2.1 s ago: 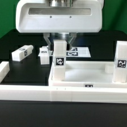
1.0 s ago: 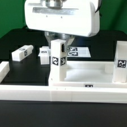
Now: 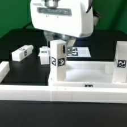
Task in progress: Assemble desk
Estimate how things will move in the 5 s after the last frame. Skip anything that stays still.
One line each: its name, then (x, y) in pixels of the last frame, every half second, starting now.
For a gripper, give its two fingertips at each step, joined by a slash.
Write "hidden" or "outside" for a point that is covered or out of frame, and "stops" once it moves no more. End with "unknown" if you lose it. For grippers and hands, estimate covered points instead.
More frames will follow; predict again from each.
white desk leg: (58, 60) (58, 60) (58, 60) (58, 60) (58, 60) (58, 60) (57, 60) (56, 61) (54, 60) (53, 60) (53, 60)
white desk leg: (121, 62) (121, 62) (121, 62) (121, 62) (121, 62) (121, 62) (120, 62) (120, 63) (119, 64) (117, 64) (117, 64)
white desk top: (87, 75) (87, 75) (87, 75) (87, 75) (87, 75) (87, 75) (86, 76) (86, 76) (85, 76) stops
gripper: (52, 48)/(66, 52) (48, 49)/(71, 51) (46, 50)/(72, 50) (46, 50)/(71, 49) (45, 51)/(68, 48) (48, 51)/(64, 49) (51, 50)/(61, 49) (51, 50)/(62, 50) (50, 50)/(61, 50) (48, 49)/(59, 50) (44, 48)/(64, 51)

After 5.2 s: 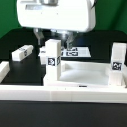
gripper: (45, 43)/(66, 46) (61, 33)/(82, 35) (61, 33)/(82, 35) (65, 31)/(84, 33) (70, 31)/(88, 34) (74, 33)/(84, 37) (79, 33)/(84, 38) (79, 41)/(82, 47) (80, 44)/(83, 51) (77, 53)/(79, 61) (75, 61)/(77, 71)

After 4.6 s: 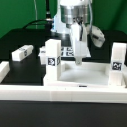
white desk leg: (53, 60) (53, 60) (53, 60) (58, 62) (58, 62) (61, 62) (70, 62) (79, 61) (89, 59) (98, 55) (104, 53)
white desk leg: (117, 64) (117, 64) (117, 64) (121, 62) (121, 61) (119, 58) (115, 54) (111, 49) (106, 45) (98, 41) (90, 39)
white desk top: (84, 76) (84, 76) (84, 76) (87, 76) (86, 76) (85, 74) (83, 73) (81, 71) (79, 69) (80, 67) (83, 65)
gripper: (76, 55)/(78, 63) (75, 61)/(78, 71) (77, 63)/(78, 69) (76, 65)/(76, 66) (76, 65)/(76, 66) (70, 65)/(70, 66) (64, 65)/(65, 66) (58, 64)/(60, 65) (58, 64)/(60, 65) (57, 64)/(59, 65) (59, 67)/(61, 67)

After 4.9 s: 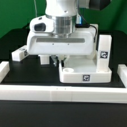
white desk leg: (104, 53) (105, 50) (103, 47) (99, 44) (103, 45) (102, 45) (106, 47) (112, 50) (113, 51) stops
white desk leg: (92, 39) (81, 39) (69, 39) (57, 39) (58, 41) (54, 42) (56, 45) (60, 48) (60, 49) stops
white desk top: (83, 65) (80, 64) (75, 63) (70, 62) (74, 64) (75, 67) (82, 71) (87, 74) (87, 75) stops
white desk leg: (45, 55) (42, 55) (40, 55) (38, 55) stops
gripper: (59, 66)/(61, 66) (57, 68)/(59, 67) (63, 69)/(64, 68) (64, 69)/(65, 68) (78, 72)/(79, 71) (77, 73)/(77, 72) (90, 80)/(89, 79) (97, 85)/(97, 83) (96, 87)/(96, 83) (93, 77)/(91, 64) (83, 63)/(83, 51)

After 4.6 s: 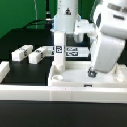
gripper: (91, 73)/(90, 60) (81, 62)/(81, 50) (74, 63)/(81, 53) (64, 59)/(81, 53) (50, 52)/(72, 50) (28, 50)/(51, 48) (17, 49)/(40, 47) (11, 49)/(34, 47) (8, 48)/(28, 48) (8, 48)/(28, 48) (12, 49)/(30, 50)

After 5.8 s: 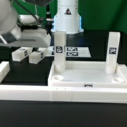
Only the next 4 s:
gripper: (15, 49)/(33, 50) (15, 50)/(34, 50) (15, 49)/(32, 50) (20, 48)/(35, 51) (21, 48)/(37, 50) (23, 50)/(39, 52) (25, 53)/(41, 55) (26, 55)/(42, 58) (29, 56)/(38, 57)

